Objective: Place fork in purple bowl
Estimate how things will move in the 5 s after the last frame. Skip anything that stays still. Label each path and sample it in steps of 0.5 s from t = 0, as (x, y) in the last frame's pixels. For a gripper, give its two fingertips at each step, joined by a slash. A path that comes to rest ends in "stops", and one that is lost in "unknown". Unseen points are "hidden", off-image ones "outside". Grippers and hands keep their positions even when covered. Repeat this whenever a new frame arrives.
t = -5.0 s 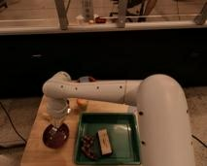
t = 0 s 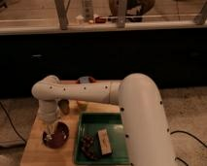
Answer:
small silver fork: (49, 136) (49, 136) (49, 136) (49, 137) (49, 137) (49, 137) (49, 137) (49, 137) (49, 138) (49, 138) (53, 139)
robot's right gripper: (49, 137)/(47, 137) (49, 137)/(47, 137) (49, 138)/(47, 137) (50, 138)/(46, 138) (50, 138)/(46, 138) (50, 138)/(46, 138) (51, 139)/(46, 138) (51, 139)/(46, 138) (52, 139)/(45, 138) (54, 140)/(43, 138) (61, 140)/(37, 136)

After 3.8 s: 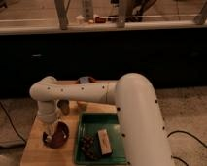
small silver fork: (49, 138) (49, 138) (49, 139) (59, 140) stops
robot's right gripper: (52, 139)/(45, 138) (52, 139)/(45, 138) (59, 140)/(39, 137) (61, 140)/(37, 136) (61, 139)/(37, 136) (62, 139)/(36, 137) (62, 139)/(36, 138) (63, 139)/(38, 137) stops

